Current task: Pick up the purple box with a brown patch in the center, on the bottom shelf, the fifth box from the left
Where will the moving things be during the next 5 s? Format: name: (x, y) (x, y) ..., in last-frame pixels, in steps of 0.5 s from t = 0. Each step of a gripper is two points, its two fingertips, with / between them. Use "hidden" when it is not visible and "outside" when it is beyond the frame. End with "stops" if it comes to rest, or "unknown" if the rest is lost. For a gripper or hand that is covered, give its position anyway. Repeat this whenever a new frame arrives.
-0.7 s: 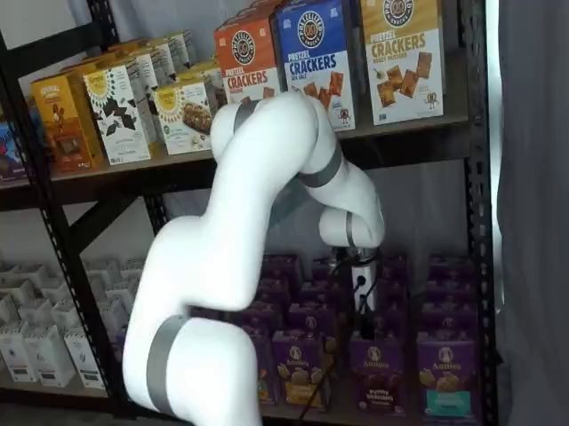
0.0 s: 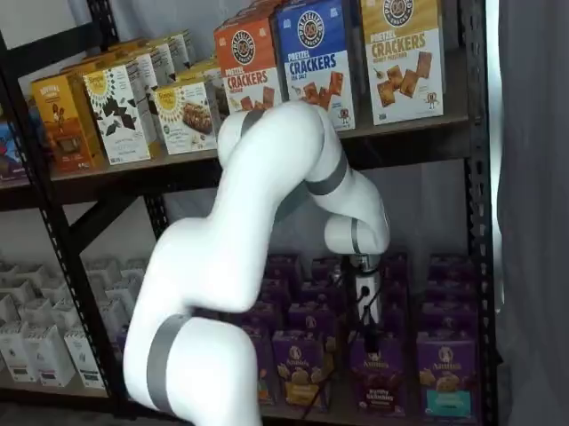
gripper: (371, 348)/(375, 323) (374, 348)/(377, 324) (377, 349)/(380, 326) (375, 352)/(379, 329) (373, 358)/(377, 335) (371, 362)/(375, 337) (375, 363)/(378, 340) (374, 361)/(376, 345) stops

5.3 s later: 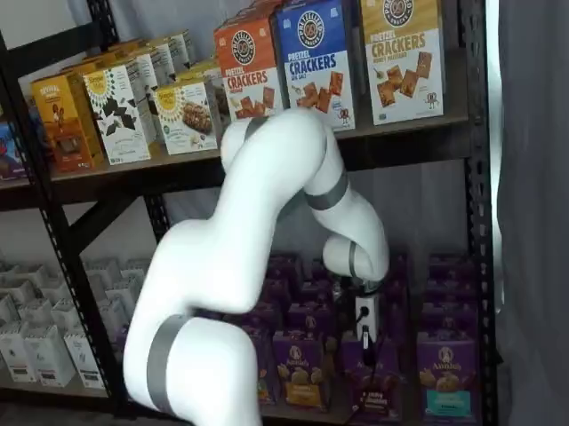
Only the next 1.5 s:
purple Annie's box with brown patch: (371, 376) (352, 385) (332, 395) (321, 401)
gripper: (369, 359)/(370, 350) (353, 368)/(355, 358) (331, 379)/(333, 368) (310, 387)/(313, 375)

